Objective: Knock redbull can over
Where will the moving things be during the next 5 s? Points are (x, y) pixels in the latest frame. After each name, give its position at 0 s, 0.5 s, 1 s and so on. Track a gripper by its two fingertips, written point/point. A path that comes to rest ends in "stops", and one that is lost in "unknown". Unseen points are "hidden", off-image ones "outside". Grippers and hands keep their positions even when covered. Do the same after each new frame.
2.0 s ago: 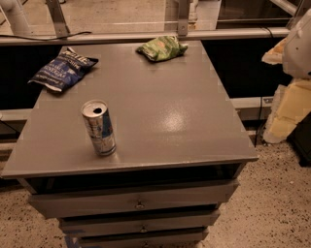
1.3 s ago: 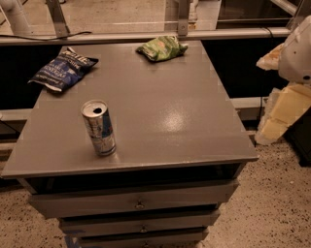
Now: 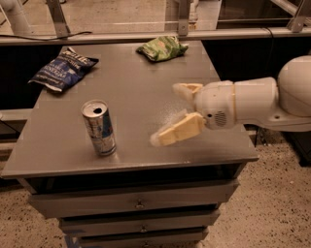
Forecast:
Red Bull can: (99, 128) (99, 128) (99, 128) (99, 128) (99, 128) (99, 128) (101, 122) (105, 117) (121, 94) (134, 78) (144, 74)
robot gripper: (154, 141)/(174, 88) (133, 138)/(154, 81) (128, 142)/(149, 82) (116, 151)/(136, 89) (104, 160)/(122, 95) (95, 146)/(106, 110) (95, 134)/(101, 114) (99, 127)/(106, 108) (115, 103)/(121, 84) (129, 88)/(134, 69) (140, 83)/(142, 67)

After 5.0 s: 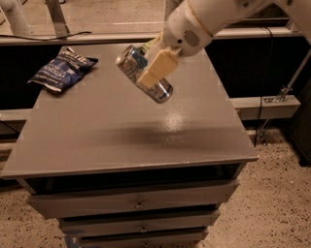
Red Bull can: (144, 74) (152, 90) (159, 106) (164, 115) (166, 111) (166, 112) (164, 116) (161, 129) (158, 136) (161, 127) (160, 133)
robot gripper: (140, 83)/(142, 67) (148, 100)/(150, 83) (156, 116)/(158, 99) (162, 126)/(164, 108) (163, 122)/(165, 105) (163, 121)/(166, 103) (162, 120)/(166, 101) (157, 133)/(167, 84) (158, 138)/(177, 75) (172, 136)/(192, 67) (192, 134)/(209, 64)

